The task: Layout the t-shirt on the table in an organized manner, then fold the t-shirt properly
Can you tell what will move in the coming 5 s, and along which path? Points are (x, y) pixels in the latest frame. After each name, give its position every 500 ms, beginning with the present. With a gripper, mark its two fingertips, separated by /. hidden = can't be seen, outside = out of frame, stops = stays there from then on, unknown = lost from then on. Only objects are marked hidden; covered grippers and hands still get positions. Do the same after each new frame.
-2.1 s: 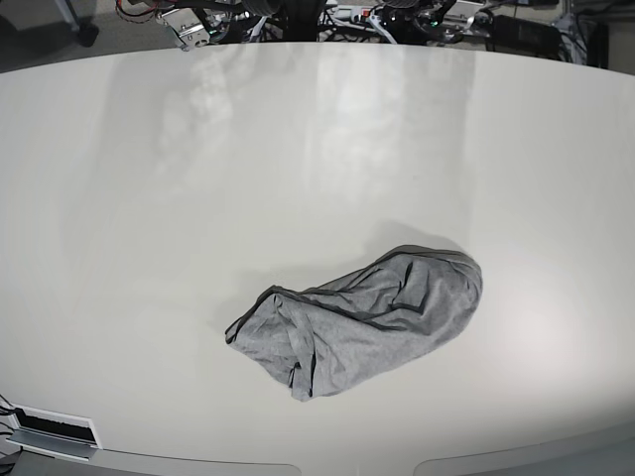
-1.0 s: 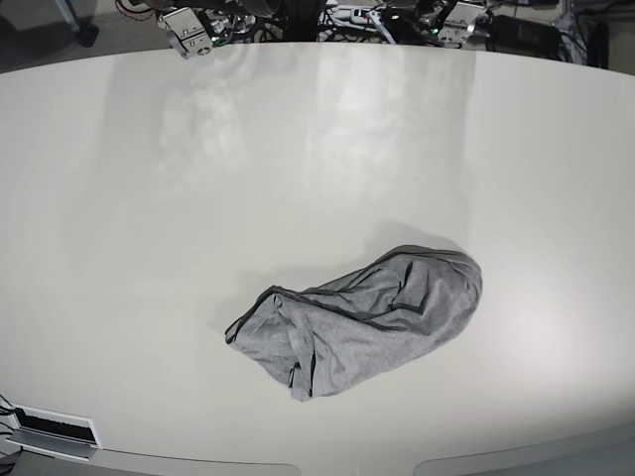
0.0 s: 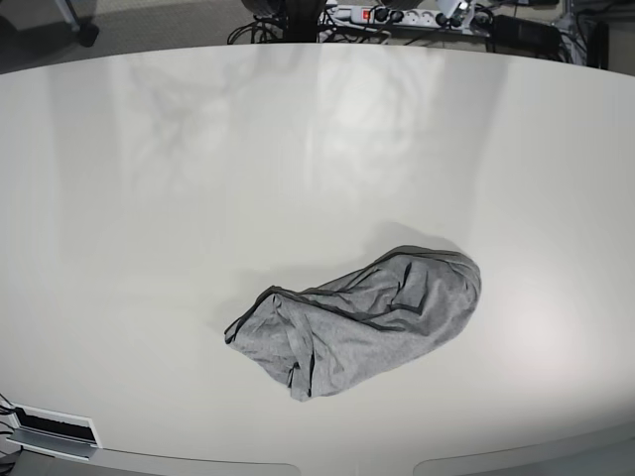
grey t-shirt: (359, 319) (359, 319) (359, 319) (359, 319) (359, 319) (358, 319) (348, 319) (333, 287) (296, 245) (276, 231) (278, 234)
robot's left gripper: outside (452, 17)/(452, 17) (481, 108)/(481, 108) (504, 233)/(504, 233) (460, 271)/(460, 271) (451, 305)/(427, 279) (417, 268)/(417, 267) (375, 241)/(375, 240) (249, 228)/(248, 227) (311, 311)/(286, 280) (460, 357)/(428, 342)
robot's right gripper: outside (160, 6)/(158, 7) (131, 134)/(129, 135) (211, 204)/(209, 205) (230, 299)/(228, 300) (227, 290)/(225, 291) (240, 275)/(239, 276) (241, 273)/(239, 274) (175, 288)/(174, 289) (233, 259)/(232, 260) (279, 188)/(252, 221)

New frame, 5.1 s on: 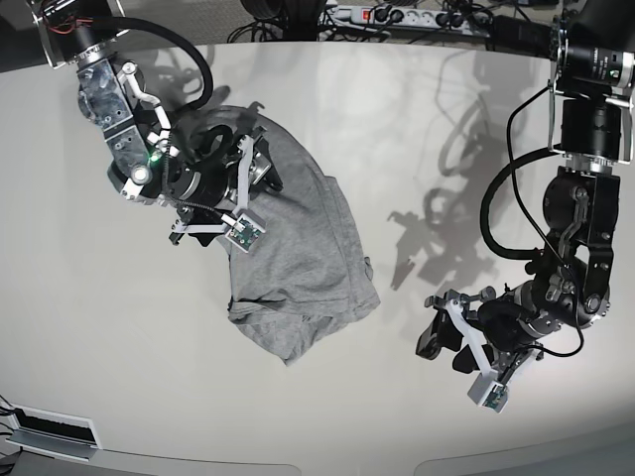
grey t-shirt: (278, 234) (274, 256) (226, 302) (197, 289) (267, 234) (292, 217) (301, 199) (307, 210) (333, 225) (371, 238) (379, 240)
robot's left gripper: (464, 354)/(432, 338) (468, 304)/(437, 288) (514, 266)/(486, 249) (512, 274)/(484, 256) (510, 279)/(481, 261) (507, 281)/(480, 261) (462, 247)/(439, 222) (430, 224)/(426, 220) (519, 230)/(515, 226) (598, 245)/(595, 242) (577, 239)/(574, 235)
robot's right gripper: (275, 189)/(247, 220) (266, 281)/(262, 285) (144, 368)/(139, 369) (158, 370)/(154, 373) (329, 276)/(326, 281) (340, 271)/(304, 320) (265, 280)/(227, 313) (219, 268)/(186, 283) (180, 270)/(178, 270) (140, 263)/(128, 265) (273, 228)/(261, 243)

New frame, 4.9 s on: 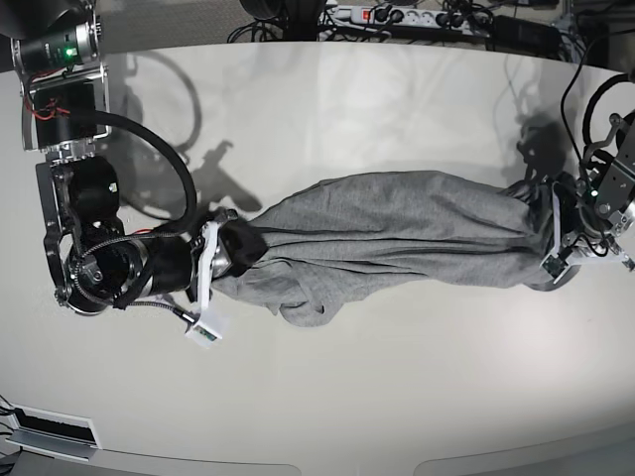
grey t-shirt: (379, 240) (379, 240) (377, 240) (347, 244) (319, 204) (345, 206) (375, 236) (378, 237) stops
robot's left gripper: (582, 241)/(579, 238) (574, 237)/(570, 233) (565, 233)/(561, 229) (525, 218)/(522, 214) (470, 183)/(468, 177) (531, 255)/(529, 249) (563, 264)/(560, 260) (563, 264)/(560, 260) (563, 264)/(560, 260) (572, 264)/(569, 260) (584, 275)/(580, 271)
robot's right gripper: (263, 244)/(250, 258) (314, 198)/(287, 236) (305, 213)/(290, 239) (246, 280)/(245, 282) (209, 181)/(209, 183) (238, 307)/(236, 309) (259, 284)/(242, 310) (319, 171)/(301, 208) (283, 191)/(266, 208) (208, 212)/(206, 218) (119, 234)/(115, 245)

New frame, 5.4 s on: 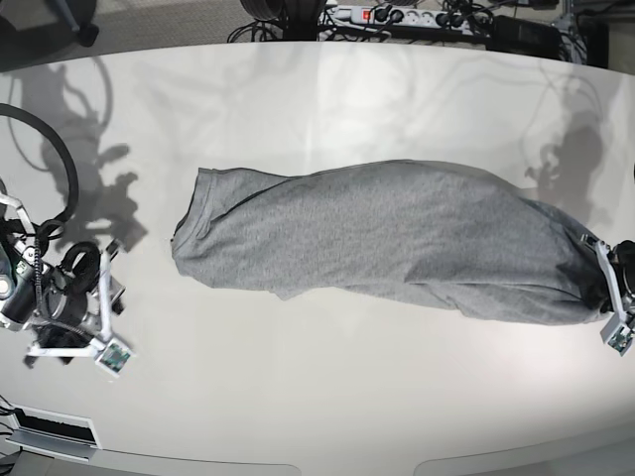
grey t-shirt: (382, 238) (381, 237) (381, 237) (383, 239) (404, 194) (385, 210) (372, 227) (383, 221) (391, 216) stops
robot's left gripper: (603, 300)/(599, 296) (593, 295)/(589, 292) (593, 295)/(589, 292) (593, 295)/(589, 292) (583, 249)/(580, 244) (626, 296)/(623, 293) (626, 272)/(608, 256) (626, 302)/(607, 289) (615, 302)/(596, 288) (609, 302)/(590, 289) (609, 302)/(590, 289)
robot's right gripper: (121, 307)/(99, 334) (271, 163)/(260, 195) (253, 165)/(231, 199) (226, 201)/(224, 203) (202, 184)/(201, 187) (166, 235)/(165, 239) (141, 236)/(120, 265) (221, 150)/(213, 191) (309, 138)/(292, 167) (288, 138)/(263, 165) (257, 171)/(254, 174)

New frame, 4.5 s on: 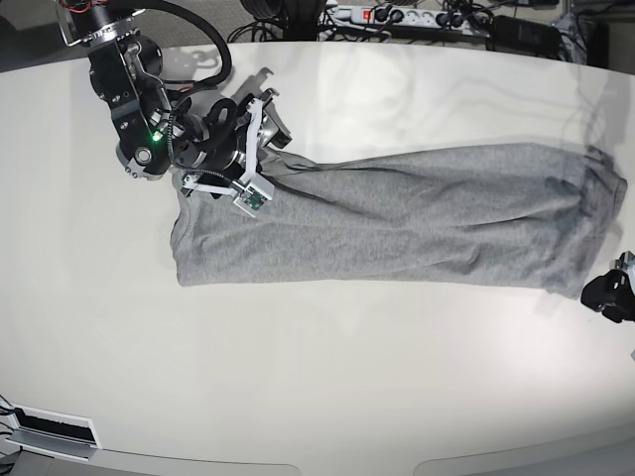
grey t-shirt: (391, 216) (391, 220) (379, 209) (360, 213) (358, 214) (359, 214) (358, 216) (351, 218) (335, 226) (317, 230) (319, 299)
robot's left gripper: (609, 302)/(590, 289) (609, 302)/(590, 289) (611, 301)/(592, 287) (601, 271)/(585, 255) (553, 202)/(541, 186) (546, 154)/(530, 135) (523, 144)/(522, 143) (535, 165)/(534, 163) (579, 237)/(578, 235) (593, 261)/(592, 260) (610, 380)/(609, 379)
robot's right gripper: (288, 138)/(263, 165) (257, 171)/(254, 174) (235, 200)/(232, 205) (121, 263)/(118, 267) (115, 251)/(112, 254) (126, 247)/(123, 249) (126, 243)/(123, 246) (127, 243)/(124, 246) (128, 242)/(125, 245) (99, 259)/(96, 261) (81, 349)/(77, 351)

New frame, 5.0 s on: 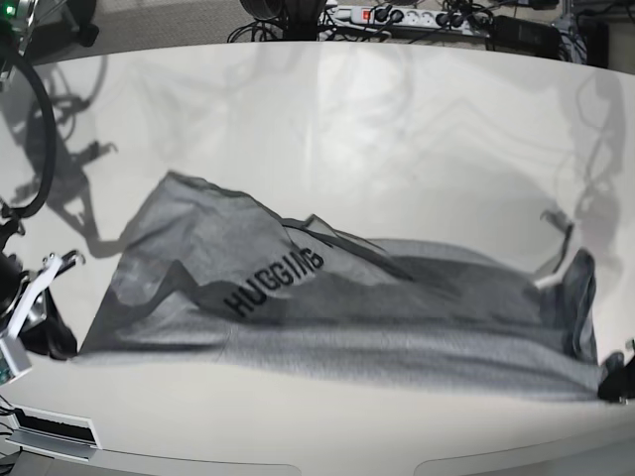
grey t-shirt: (319, 299) (337, 361) (349, 363) (353, 274) (355, 248) (350, 233) (349, 214) (349, 203) stops
robot's left gripper: (610, 380)/(609, 379) outside (603, 377)/(602, 376) (551, 227)/(550, 227) (548, 189)/(548, 189) (533, 143)/(532, 142) (565, 124)/(564, 123) (587, 190)/(575, 167) (608, 190)/(608, 190) (589, 196)/(589, 196) (586, 200)/(586, 200)
robot's right gripper: (81, 349)/(77, 351) outside (74, 319)/(72, 323) (95, 211)/(93, 214) (93, 173)/(91, 177) (99, 132)/(97, 135) (95, 111)/(93, 115) (116, 120)/(99, 153) (110, 159)/(106, 169) stops

